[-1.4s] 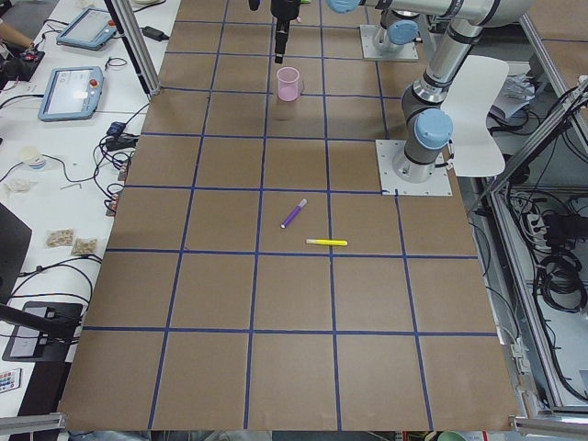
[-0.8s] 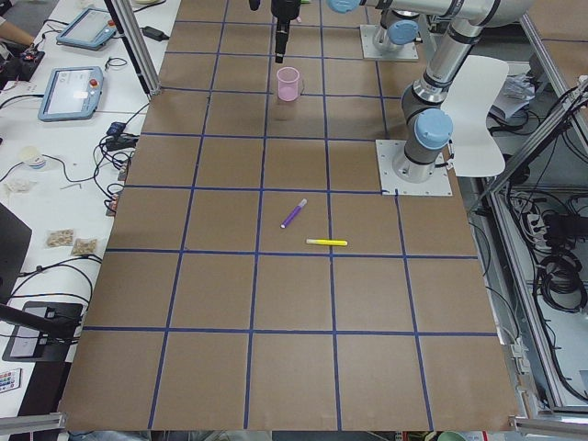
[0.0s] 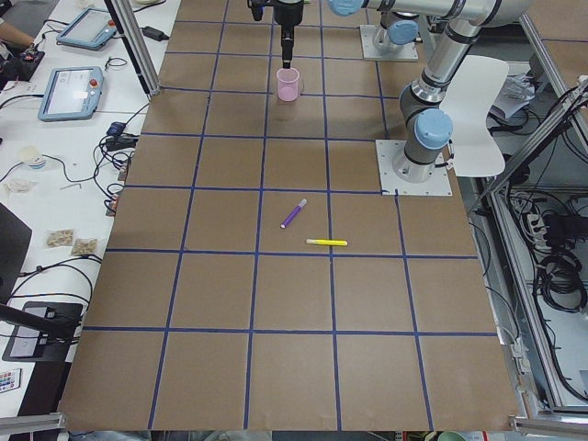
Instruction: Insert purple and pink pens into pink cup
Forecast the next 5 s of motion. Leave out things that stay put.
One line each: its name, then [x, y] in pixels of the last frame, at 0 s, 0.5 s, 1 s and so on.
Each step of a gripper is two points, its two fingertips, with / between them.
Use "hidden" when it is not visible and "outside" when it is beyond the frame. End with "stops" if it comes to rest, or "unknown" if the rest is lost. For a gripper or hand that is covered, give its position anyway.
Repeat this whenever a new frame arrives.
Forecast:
purple pen: [294, 213] [294, 213] [294, 213] [294, 213] [294, 213] [294, 213] [294, 213] [294, 212] [293, 208] [292, 203] [292, 197]
robot's left gripper: [287, 69]/[287, 50] [287, 99]/[282, 78] [291, 160]/[279, 140] [286, 205]/[272, 186] [291, 226]/[276, 208] [295, 228]/[279, 211] [293, 229]/[280, 215] [287, 224]/[283, 219] [284, 217]/[281, 213] [283, 213]/[281, 210] [283, 206]/[280, 202]
robot's right gripper: outside outside outside outside outside outside [297, 7]/[280, 8] [297, 9]/[283, 10] [295, 11]/[289, 12] [292, 5]/[289, 5] outside

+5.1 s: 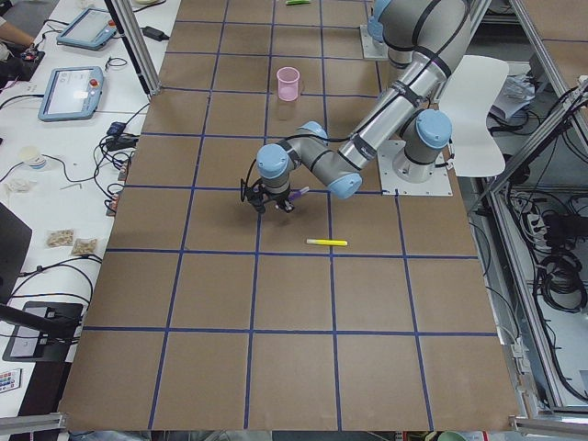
purple pen: [292, 196] [291, 186] [290, 176] [289, 168] [288, 161] [287, 155] [287, 150] [285, 137] [282, 124] [279, 102] [277, 79]
pink pen: hidden hidden [274, 25] [278, 34] [285, 52] [289, 64] [291, 70] [290, 74] [289, 77] stops
robot's left gripper: [282, 202]/[279, 198] [280, 188]/[277, 185] [280, 181]/[277, 177] [279, 180]/[277, 176] [278, 171]/[275, 167] [278, 165]/[275, 161] [276, 160]/[274, 156] [276, 156]/[273, 152] [274, 141]/[271, 137] [268, 106]/[266, 102] [265, 72]/[264, 68]
robot's right gripper: outside outside [276, 17]/[272, 17] [283, 27]/[279, 27] [288, 40]/[284, 40] [290, 47]/[286, 47] [292, 51]/[288, 51] [295, 51]/[284, 51] [289, 25]/[269, 20] [279, 1]/outside outside

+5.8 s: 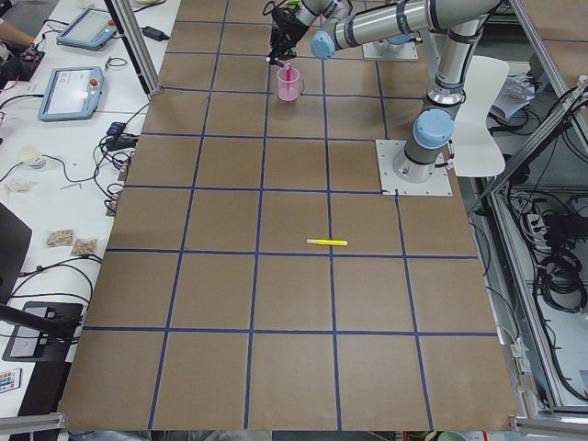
purple pen: [281, 65] [283, 67] [286, 69] [286, 71] [287, 72] [288, 74] [288, 83] stops
robot's left gripper: [271, 65]/[269, 61] [272, 66]/[270, 63] [275, 66]/[273, 62] [278, 68]/[276, 65] [278, 70]/[276, 67] [280, 72]/[277, 68] [284, 75]/[275, 62] [269, 75]/[259, 58] [256, 81]/[250, 65] [263, 84]/[262, 66] [278, 78]/[281, 58]

